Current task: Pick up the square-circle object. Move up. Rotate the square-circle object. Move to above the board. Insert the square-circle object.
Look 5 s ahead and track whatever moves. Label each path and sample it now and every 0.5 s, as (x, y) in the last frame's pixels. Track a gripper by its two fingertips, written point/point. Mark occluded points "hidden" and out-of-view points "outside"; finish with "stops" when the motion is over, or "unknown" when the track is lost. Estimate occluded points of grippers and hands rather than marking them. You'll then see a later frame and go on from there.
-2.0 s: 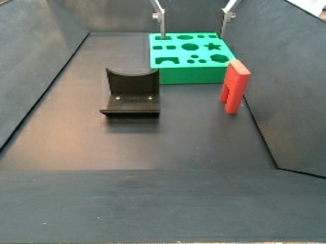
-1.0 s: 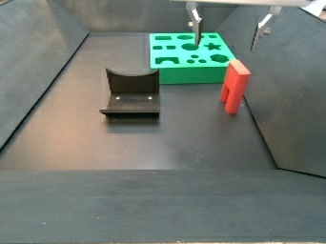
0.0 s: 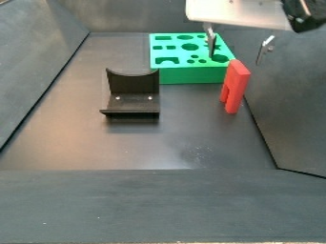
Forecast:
red square-circle peg: (235, 85) (235, 85) (232, 86) (231, 85) (233, 81) (236, 71) (233, 50) (219, 25) (214, 16) (215, 17) (213, 32)
gripper: (213, 56)/(253, 62) (213, 71)/(252, 75) (220, 76)/(245, 78) (223, 76)/(241, 77) (225, 72)/(243, 74) (228, 59)/(246, 61) (222, 37)/(241, 40) outside/(225, 1) outside outside (202, 24)/(222, 24)

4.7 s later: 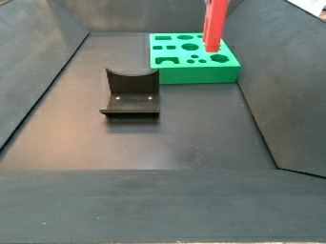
red square-circle peg: (215, 18) (211, 41) (207, 64) (204, 83) stops
gripper: (205, 2)/(226, 2) (201, 36)/(220, 36) (197, 60)/(215, 59) (195, 74)/(211, 74) (184, 74)/(221, 74) (186, 53)/(225, 53) (187, 48)/(228, 53) (189, 46)/(227, 56) (194, 44)/(223, 59) (199, 43)/(217, 60) (203, 43)/(212, 61)

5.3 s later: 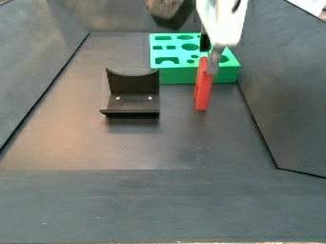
red square-circle peg: (204, 83) (205, 83) (202, 70) (198, 39) (196, 12) hidden hidden hidden hidden hidden hidden
gripper: (203, 54)/(210, 73) (200, 73)/(207, 92) (199, 68)/(201, 76) (196, 40)/(198, 46) (194, 6)/(197, 10) outside outside outside outside stops

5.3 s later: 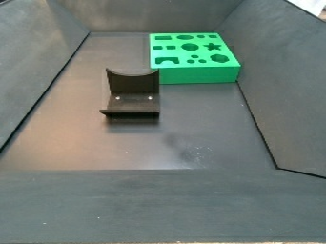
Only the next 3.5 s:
red square-circle peg: hidden hidden (203, 1) (206, 12) (209, 18) (211, 19) (211, 22) (208, 29)
gripper: outside outside outside (197, 13)/(208, 12) (201, 19)/(212, 19) (205, 19)/(216, 19) (203, 21)/(214, 21) (200, 29)/(211, 29)

